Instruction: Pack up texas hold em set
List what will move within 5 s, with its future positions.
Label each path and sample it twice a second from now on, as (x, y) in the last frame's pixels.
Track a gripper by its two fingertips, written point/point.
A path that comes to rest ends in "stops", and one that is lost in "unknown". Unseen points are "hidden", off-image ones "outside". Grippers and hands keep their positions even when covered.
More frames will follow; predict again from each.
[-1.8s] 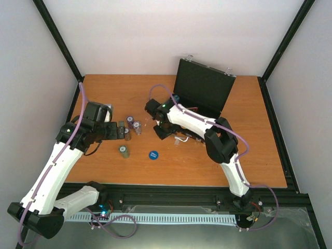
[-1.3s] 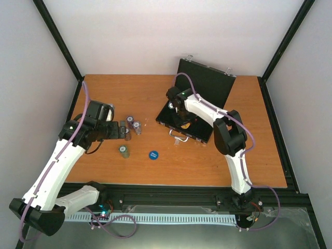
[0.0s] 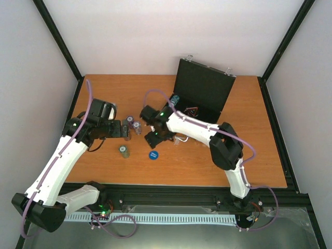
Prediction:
blue small blind button: (154, 155) (154, 155) hidden (170, 142) (171, 143) hidden hidden (170, 143) (165, 144) (161, 147) (159, 149)
robot's right gripper: (153, 144)/(168, 135) (145, 160)/(160, 151) (151, 159)/(160, 153) (153, 157)/(160, 153) (153, 146)/(165, 139) (162, 149)/(180, 146) (165, 141)/(181, 145) (167, 142)/(179, 145) (164, 143)/(170, 144) (155, 153)/(166, 150) (147, 153)/(161, 149)

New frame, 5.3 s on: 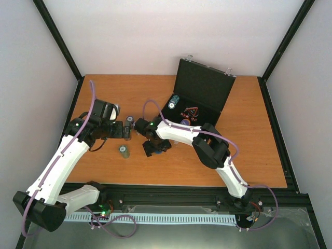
blue small blind button: (158, 150) (158, 150) (158, 150) hidden hidden hidden (188, 121) stops
robot's left gripper: (110, 129)/(130, 129) (110, 129)/(130, 130) (110, 130)/(130, 130) (110, 130)/(130, 130) (110, 130)/(130, 131) (111, 131)/(131, 132) (112, 131)/(132, 132) (112, 131)/(132, 132) (113, 130)/(133, 130) (118, 123)/(138, 123) (119, 120)/(138, 119)
robot's right gripper: (151, 154)/(165, 149) (152, 154)/(163, 149) (154, 153)/(162, 149) (160, 149)/(168, 145) (173, 131)/(182, 129) (184, 121)/(193, 119) (183, 121)/(193, 119) (182, 122)/(192, 119) (177, 112)/(192, 111) (183, 115)/(193, 115) (178, 120)/(188, 120)

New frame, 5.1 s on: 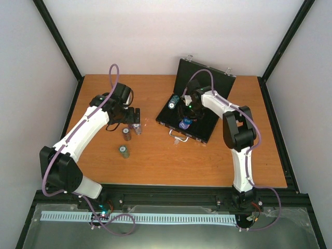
robot's left gripper: (119, 120)/(138, 119) (118, 119)/(138, 118) (118, 119)/(138, 118) (118, 119)/(138, 118) (118, 119)/(138, 118) (119, 119)/(138, 118) (119, 121)/(139, 121) (125, 124)/(140, 124) (131, 123)/(145, 123) (134, 125)/(145, 125) (136, 127)/(143, 127)
robot's right gripper: (178, 119)/(187, 120) (178, 124)/(187, 125) (180, 120)/(190, 121) (185, 121)/(195, 121) (182, 123)/(192, 124) (180, 126)/(189, 127) (180, 121)/(190, 122) (182, 116)/(192, 116) (188, 117)/(198, 118) stops

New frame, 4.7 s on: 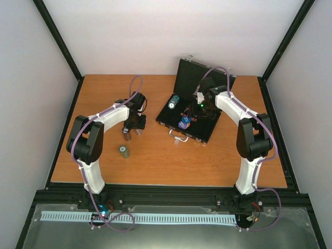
pale pink chip stack: (138, 128) (140, 127) (152, 111) (161, 104) (166, 111) (165, 113) (165, 115) (164, 116) (164, 116) (164, 116) (166, 113)
robot's left gripper: (136, 127)/(143, 127) (137, 125)/(144, 125) (148, 109)/(154, 108) (157, 103)/(163, 101) (162, 110)/(168, 108) (161, 111)/(168, 110) (157, 117)/(169, 115) (155, 121)/(171, 120) (160, 115)/(165, 116) (160, 114)/(166, 116) (160, 110)/(167, 111)
robot's right gripper: (189, 117)/(199, 117) (190, 117)/(200, 118) (194, 115)/(205, 116) (195, 114)/(206, 114) (197, 113)/(207, 114) (196, 116)/(207, 117) (196, 115)/(206, 116) (196, 117)/(206, 118) stops

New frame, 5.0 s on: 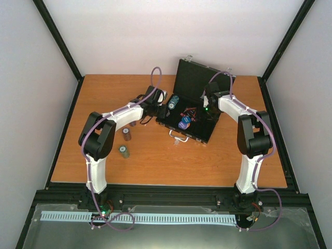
pale pink chip stack: (166, 113) (167, 111) (165, 112) (165, 114) (165, 114) (165, 114) (165, 114) (167, 111) (170, 107) stops
robot's left gripper: (160, 110)/(167, 111) (162, 109)/(168, 110) (157, 115)/(167, 117) (152, 115)/(168, 118) (150, 114)/(166, 118) (144, 120)/(160, 123) (144, 117)/(160, 120) (145, 116)/(161, 118) (149, 113)/(165, 114) (151, 110)/(167, 111) (144, 95)/(161, 97)

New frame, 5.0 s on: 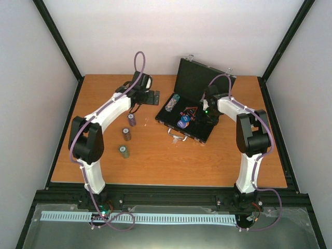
purple chip stack: (132, 120) (132, 120) hidden hidden hidden hidden hidden hidden hidden (175, 109) (175, 109)
robot's left gripper: (139, 97)/(157, 98) (122, 115)/(139, 116) (128, 121)/(137, 122) (132, 119)/(139, 119) (161, 96)/(168, 96) (172, 102)/(178, 101) (174, 108)/(180, 108) (171, 112)/(183, 112) (167, 108)/(183, 110) (146, 106)/(164, 107) (126, 117)/(144, 117)
robot's right gripper: (195, 122)/(206, 123) (196, 126)/(207, 126) (197, 124)/(208, 125) (197, 124)/(209, 125) (201, 121)/(213, 122) (202, 117)/(213, 117) (201, 118)/(213, 119) (201, 120)/(213, 120) (201, 119)/(213, 120) (186, 111)/(199, 110) (168, 112)/(180, 108)

